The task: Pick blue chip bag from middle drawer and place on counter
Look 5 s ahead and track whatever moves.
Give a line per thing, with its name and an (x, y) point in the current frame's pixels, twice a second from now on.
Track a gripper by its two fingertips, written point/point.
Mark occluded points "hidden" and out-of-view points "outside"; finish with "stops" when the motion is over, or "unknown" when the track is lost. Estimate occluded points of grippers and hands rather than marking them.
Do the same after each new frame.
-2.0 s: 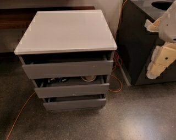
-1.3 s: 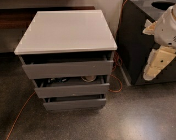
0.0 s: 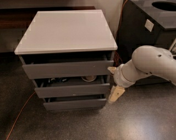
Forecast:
robot gripper: (108, 68)/(110, 102) (98, 76)/(100, 105) (95, 80)/(97, 107) (92, 80)/(94, 108) (90, 81)/(91, 107) (87, 81)/(89, 105) (85, 81)/(87, 103) (85, 81)/(86, 101) (84, 83)/(84, 95) (84, 84)/(84, 91) (84, 85)/(84, 92)

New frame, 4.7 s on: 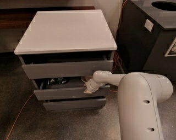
blue chip bag: (58, 79) (58, 79) (58, 81) (58, 82) (58, 83) (58, 84) (58, 84) (57, 87) (57, 89) (57, 89) (57, 90)
gray drawer: (72, 83) (72, 83) (72, 84) (72, 85) (72, 86) (72, 87) (72, 88) (72, 90) (72, 92) stops
white paper bowl: (89, 77) (89, 77) (89, 78) (89, 80) (89, 80) (89, 81) (89, 83) (90, 85) (90, 87) stops
robot gripper: (84, 85)/(84, 92) (84, 85)/(84, 92) (84, 86)/(84, 94) (84, 88)/(84, 95) (84, 89)/(84, 96) (84, 91)/(84, 97) (83, 92)/(83, 98) (82, 95)/(82, 101) (82, 98)/(82, 103) (82, 98)/(82, 103) (82, 99)/(82, 105)

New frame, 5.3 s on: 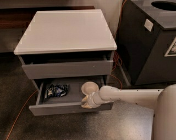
blue chip bag: (57, 91) (57, 92) (56, 94) (56, 95) (56, 96) stops
gray drawer: (72, 94) (72, 94) (72, 96) (72, 97) (72, 98) stops
white paper bowl: (90, 89) (90, 89) (90, 91) (91, 93) (91, 94) stops
robot gripper: (82, 101)/(82, 106) (82, 102)/(82, 107) (81, 104)/(81, 109) (81, 106)/(81, 110) (81, 107)/(81, 111) (79, 113)/(80, 116) (78, 119)/(78, 121) (77, 115)/(78, 118) (76, 107)/(76, 109) (72, 94)/(71, 109) (69, 85)/(65, 110)

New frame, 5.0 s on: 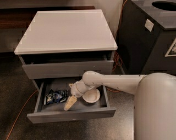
blue chip bag: (56, 97) (56, 97) (56, 97) (56, 97) (56, 97) (56, 97) (56, 97) (55, 99) (54, 99) (53, 98) (52, 94)
robot gripper: (69, 85)/(65, 110) (67, 87)/(61, 111) (65, 88)/(56, 112) (64, 88)/(55, 111) (61, 89)/(53, 109) (59, 89)/(51, 108) (58, 90)/(50, 108) (56, 95)/(52, 104) (55, 96)/(53, 102) (55, 94)/(52, 100) (55, 90)/(53, 96)

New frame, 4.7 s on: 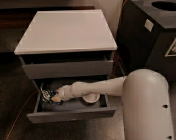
blue chip bag: (52, 97) (53, 93) (53, 87) (52, 79) (52, 71) (51, 61) (50, 51) (51, 50) (54, 45) (58, 39) (62, 35)
robot gripper: (54, 93)/(52, 99) (55, 89)/(53, 95) (56, 82)/(53, 89) (56, 74)/(53, 81) (56, 65)/(53, 74) (55, 55)/(52, 63) (54, 44)/(51, 53) (54, 43)/(51, 52) (57, 39)/(55, 47) (61, 33)/(58, 41) (65, 29)/(62, 37)

